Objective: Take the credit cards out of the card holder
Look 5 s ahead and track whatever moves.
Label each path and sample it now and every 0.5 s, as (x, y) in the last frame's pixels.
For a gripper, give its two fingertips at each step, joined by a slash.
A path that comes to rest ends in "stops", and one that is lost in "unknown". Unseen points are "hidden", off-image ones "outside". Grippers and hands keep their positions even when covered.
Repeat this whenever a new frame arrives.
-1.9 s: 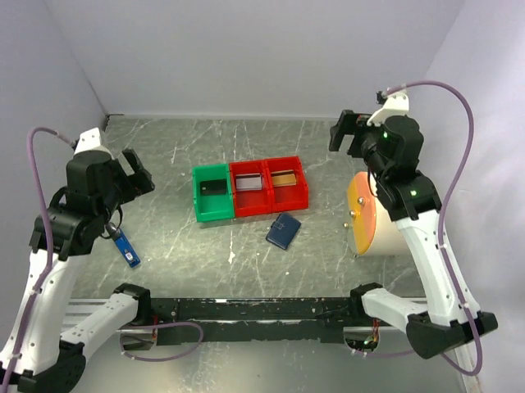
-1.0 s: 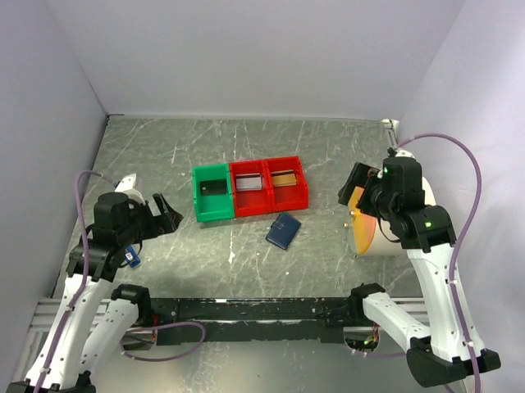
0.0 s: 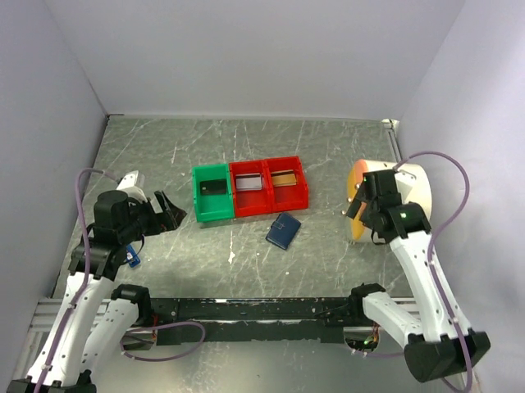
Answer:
dark blue card holder: (283, 231) (283, 231) (283, 231) (283, 231) (283, 231) (283, 231) (283, 235) (283, 237) (280, 237) (276, 237) (272, 237)
cream cylindrical drawer box with orange front: (390, 201) (396, 186) (403, 184) stops
robot's left gripper: (161, 216)/(184, 212) (164, 218)/(186, 213) (167, 219)/(188, 214) (168, 219)/(189, 214) (169, 220)/(190, 215) stops
robot's right gripper: (358, 213)/(389, 228) (366, 203)/(396, 217) (373, 195)/(402, 210) (331, 185)/(355, 191) (276, 204)/(300, 202) (252, 203)/(277, 203) (246, 209)/(272, 207) (283, 223)/(312, 227) (284, 236)/(296, 240) (285, 238)/(286, 238) (278, 238)/(294, 243)

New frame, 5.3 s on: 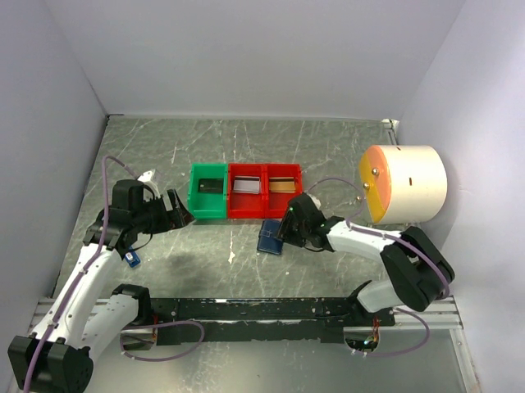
dark blue card holder: (271, 237) (282, 236) (298, 244) (291, 255) (285, 257) (279, 258) (267, 259) stops
robot's left gripper: (171, 222)/(193, 217) (172, 222)/(193, 218) (170, 222)/(192, 217) (140, 223)/(163, 210) (142, 224)/(167, 211) (187, 231)/(204, 223) (225, 254)/(240, 249) (244, 266)/(256, 264) (251, 265)/(258, 263) stops
robot's right gripper: (275, 236)/(284, 240) (287, 232)/(288, 232) (304, 238)/(306, 238) (287, 250)/(289, 249) (262, 241)/(287, 240) (286, 253)/(303, 258) (264, 258)/(276, 260) (269, 253)/(281, 254) (266, 255)/(276, 255) (263, 254)/(270, 253) (268, 255)/(275, 255)

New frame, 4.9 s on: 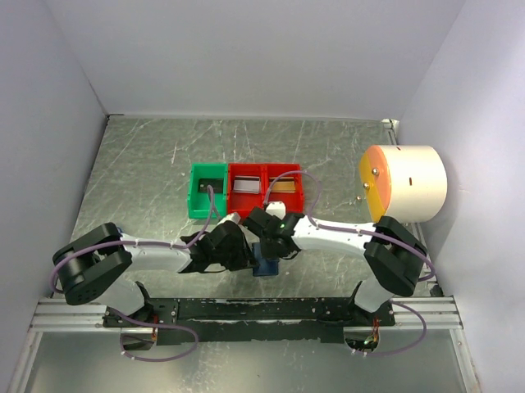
dark blue card holder: (265, 259) (265, 259) (264, 260) (264, 260) (264, 259) (263, 257) (255, 247) (240, 256) (236, 255) (239, 255) (241, 255)
robot's left gripper: (252, 265)/(258, 264) (251, 266)/(256, 264) (249, 267)/(254, 265) (249, 267)/(255, 265) (248, 267)/(254, 265) (223, 262)/(244, 254) (190, 237)/(213, 227) (189, 243)/(211, 233) (198, 249)/(217, 239) (214, 250)/(230, 243) (216, 256)/(230, 249)
robot's right gripper: (267, 255)/(275, 255) (268, 255)/(271, 255) (269, 256)/(271, 256) (281, 258)/(286, 258) (282, 259)/(285, 259) (279, 255)/(280, 255) (259, 241)/(260, 241) (242, 247)/(243, 246) (266, 249)/(267, 250) (273, 260)/(274, 260) (273, 262)/(274, 262)

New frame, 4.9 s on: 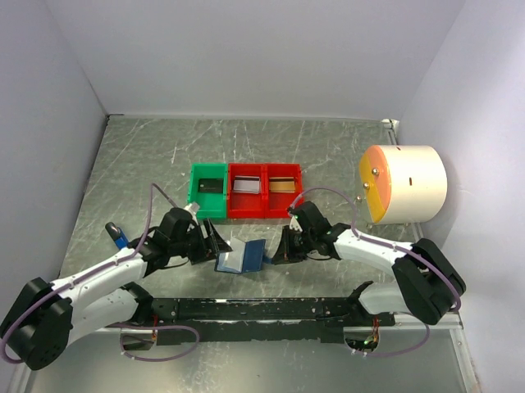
robot's left gripper: (216, 256)/(230, 249) (223, 261)/(235, 256) (236, 258)/(245, 254) (252, 264)/(260, 262) (254, 267)/(261, 266) (232, 257)/(245, 254) (222, 261)/(237, 259) (228, 262)/(240, 260) (244, 264)/(255, 263) (248, 263)/(258, 262) (242, 260)/(254, 258)
robot's right gripper: (273, 262)/(274, 262) (273, 262)/(274, 262) (273, 264)/(274, 264) (272, 246)/(281, 248) (253, 247)/(256, 248) (256, 255)/(259, 256) (256, 255)/(259, 256) (256, 255)/(259, 256) (254, 255)/(259, 256) (246, 242)/(259, 244) (257, 254)/(263, 254)

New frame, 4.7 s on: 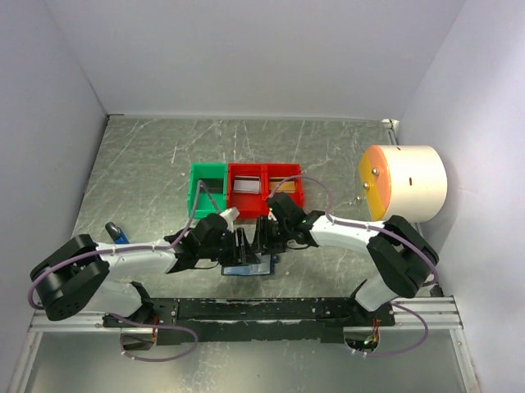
robot's left gripper: (248, 262)/(259, 261) (230, 261)/(245, 259) (229, 264)/(243, 262) (232, 259)/(245, 257) (247, 259)/(260, 257) (254, 265)/(265, 263) (256, 269)/(268, 268) (244, 261)/(258, 260) (245, 266)/(257, 266) (239, 261)/(253, 260) (229, 265)/(244, 263)
robot's right gripper: (251, 251)/(261, 252) (259, 256)/(265, 256) (258, 256)/(264, 256) (258, 256)/(264, 256) (257, 256)/(263, 256) (263, 244)/(274, 246) (260, 248)/(270, 250) (259, 252)/(268, 253) (256, 247)/(264, 247) (270, 250)/(274, 250) (267, 257)/(272, 256)

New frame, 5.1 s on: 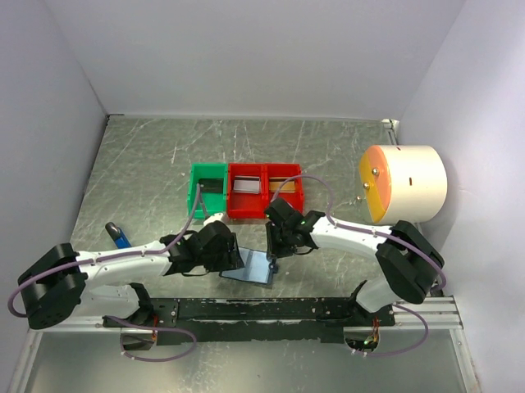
robot's left gripper: (227, 266)/(243, 264) (228, 266)/(243, 265) (237, 266)/(252, 264) (242, 266)/(256, 265) (236, 267)/(251, 266) (221, 267)/(238, 265) (222, 267)/(238, 265) (226, 269)/(241, 266) (224, 269)/(240, 266) (224, 269)/(239, 267) (228, 266)/(241, 264)
robot's right gripper: (267, 257)/(272, 257) (267, 257)/(272, 257) (265, 258)/(270, 258) (253, 252)/(268, 252) (249, 256)/(263, 255) (253, 257)/(264, 257) stops

